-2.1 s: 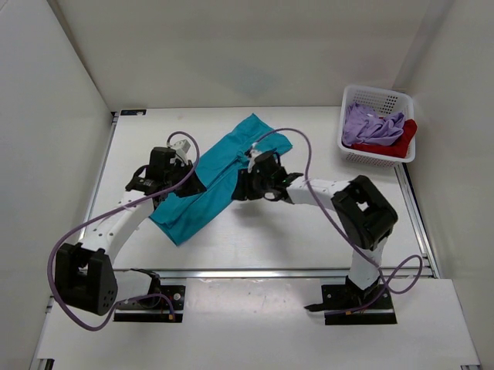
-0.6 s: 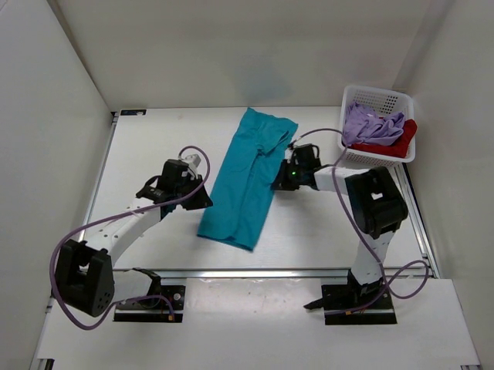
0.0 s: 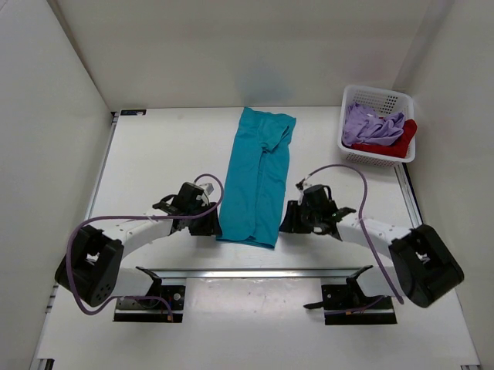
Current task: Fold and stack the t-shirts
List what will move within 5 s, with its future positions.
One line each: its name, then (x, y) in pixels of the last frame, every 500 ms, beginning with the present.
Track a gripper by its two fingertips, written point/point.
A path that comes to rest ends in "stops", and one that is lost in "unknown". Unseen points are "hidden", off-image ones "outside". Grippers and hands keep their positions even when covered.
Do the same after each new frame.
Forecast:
robot's left gripper: (210, 233)/(222, 233) (218, 233)/(221, 232) (220, 256)/(220, 256) (230, 182)/(230, 182) (229, 174)/(230, 174) (223, 170)/(228, 168) (230, 205)/(233, 203) (232, 214)/(235, 213) (220, 206)/(226, 203) (216, 218)/(226, 213) (222, 218)/(226, 216)
robot's right gripper: (281, 230)/(286, 230) (273, 243)/(276, 243) (274, 264)/(274, 264) (282, 196)/(282, 196) (285, 176)/(285, 176) (283, 171)/(286, 172) (256, 192)/(256, 192) (257, 173)/(257, 173) (271, 188)/(271, 188) (280, 214)/(280, 214) (279, 214)/(285, 214)

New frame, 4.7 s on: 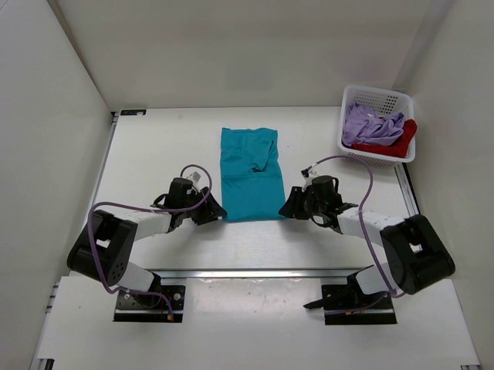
teal t-shirt: (251, 176) (251, 179) (252, 198) (259, 182) (247, 164) (242, 159) (242, 157) (190, 144) (144, 134) (133, 133) (132, 133)
robot's left gripper: (217, 218)/(226, 213) (225, 219)/(225, 218) (214, 245)/(214, 245) (225, 178)/(225, 178) (215, 152)/(215, 152) (196, 155)/(207, 144) (216, 167)/(218, 165) (190, 130)/(190, 130) (136, 159)/(136, 159) (125, 156)/(129, 138) (149, 163)/(157, 143)
robot's right gripper: (280, 212)/(284, 212) (280, 215)/(281, 215) (277, 252)/(277, 252) (282, 168)/(282, 168) (276, 140)/(276, 140) (271, 135)/(278, 136) (270, 162)/(276, 162) (270, 186)/(276, 185) (265, 210)/(270, 209) (267, 210)/(273, 209) (296, 152)/(296, 152)

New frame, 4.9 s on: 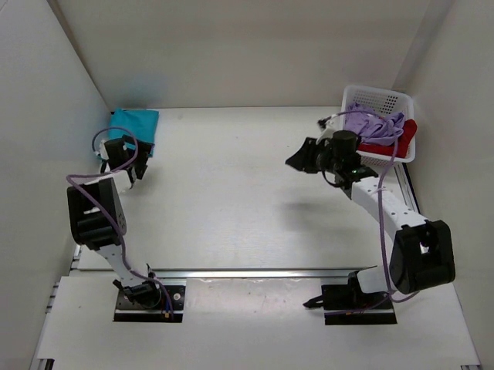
purple t-shirt: (371, 126) (371, 126) (371, 126) (371, 126) (371, 126) (371, 126) (371, 126) (368, 127) (334, 164) (299, 200) (279, 220)
robot's left gripper: (145, 165)/(152, 144) (223, 166)/(227, 163) (245, 214)/(253, 213) (237, 211)/(245, 209) (233, 211)/(241, 209) (235, 212)/(243, 210) (234, 211)/(241, 209) (234, 209)/(241, 208) (210, 183)/(216, 179) (198, 178)/(207, 173) (222, 234)/(240, 236)
robot's right gripper: (287, 161)/(290, 162) (363, 118)/(367, 120) (359, 123)/(363, 125) (354, 121)/(360, 123) (354, 130)/(361, 132) (354, 128)/(358, 129) (354, 126)/(356, 127) (363, 97)/(363, 97) (355, 25)/(355, 25) (304, 118)/(304, 118) (313, 137)/(313, 137)

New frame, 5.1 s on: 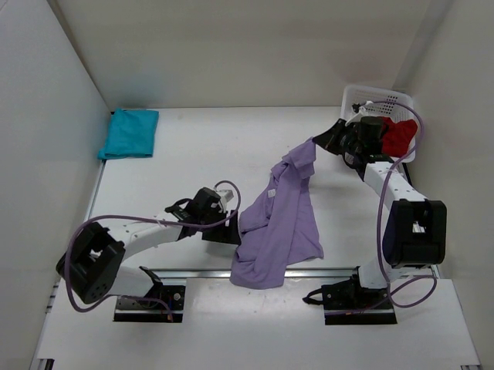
purple t-shirt: (279, 220) (279, 222) (252, 190) (219, 189) (233, 176) (233, 176) (233, 176) (233, 175) (234, 170) (244, 177) (244, 176)
robot's left gripper: (223, 240)/(241, 243) (247, 248)/(247, 248) (216, 150)/(216, 150) (200, 125)/(200, 125) (203, 146)/(216, 141) (170, 214)/(179, 207) (175, 212)/(178, 209) (176, 208)/(176, 208) (175, 190)/(175, 190) (182, 190)/(182, 190) (193, 191)/(193, 191)
robot's right gripper: (314, 138)/(314, 138) (314, 153)/(314, 153) (300, 187)/(300, 187) (301, 210)/(301, 210) (301, 219)/(309, 221) (306, 222)/(312, 223) (309, 221)/(316, 223) (308, 212)/(308, 212) (316, 196)/(316, 196) (307, 201)/(313, 202) (279, 233)/(287, 231)

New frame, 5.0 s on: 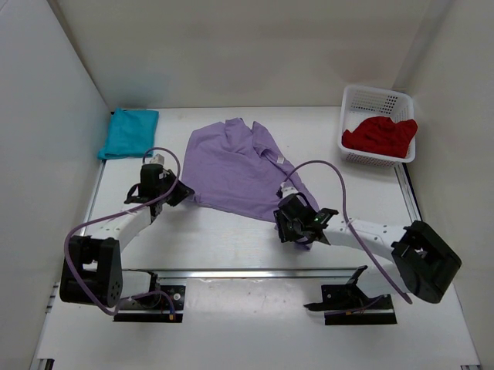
purple t-shirt: (244, 176) (244, 176) (244, 176) (244, 176) (248, 171) (252, 149) (254, 118) (257, 86) (246, 75) (241, 153) (243, 171)
robot's left gripper: (192, 191)/(192, 191) (195, 191)/(195, 191) (196, 191)/(196, 191) (196, 191)/(196, 191) (198, 186)/(198, 186) (137, 76)/(137, 76) (148, 99)/(148, 99) (155, 73)/(155, 73) (116, 53)/(116, 53) (147, 175)/(147, 175) (157, 200)/(157, 200)
robot's right gripper: (281, 235)/(288, 233) (277, 231)/(284, 229) (273, 227)/(279, 225) (275, 224)/(281, 223) (285, 213)/(285, 213) (358, 83)/(358, 83) (351, 49)/(351, 49) (342, 46)/(342, 46) (362, 33)/(362, 33) (332, 186)/(332, 186) (327, 227)/(327, 227)

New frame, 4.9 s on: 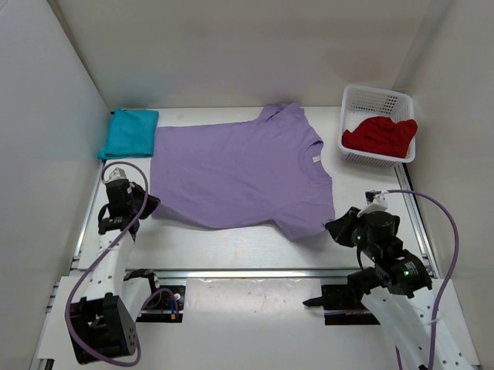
purple t-shirt: (243, 171) (243, 168) (244, 164) (244, 161) (243, 160) (243, 160) (243, 160) (244, 161) (245, 166) (246, 173) (247, 178)
robot's left gripper: (157, 200)/(157, 200) (158, 204)/(158, 204) (152, 198)/(152, 198) (151, 189)/(151, 189) (151, 184)/(151, 184) (147, 178)/(150, 172) (163, 196)/(167, 191) (168, 197)/(168, 196) (162, 213)/(164, 210) (154, 195)/(164, 183) (151, 197)/(157, 190)
robot's right gripper: (327, 226)/(327, 226) (324, 215)/(324, 215) (326, 168)/(326, 168) (314, 141)/(314, 141) (310, 137)/(310, 137) (324, 152)/(324, 152) (327, 193)/(332, 196) (328, 193)/(328, 193) (336, 222)/(337, 222) (330, 205)/(332, 206) (305, 206)/(306, 207)

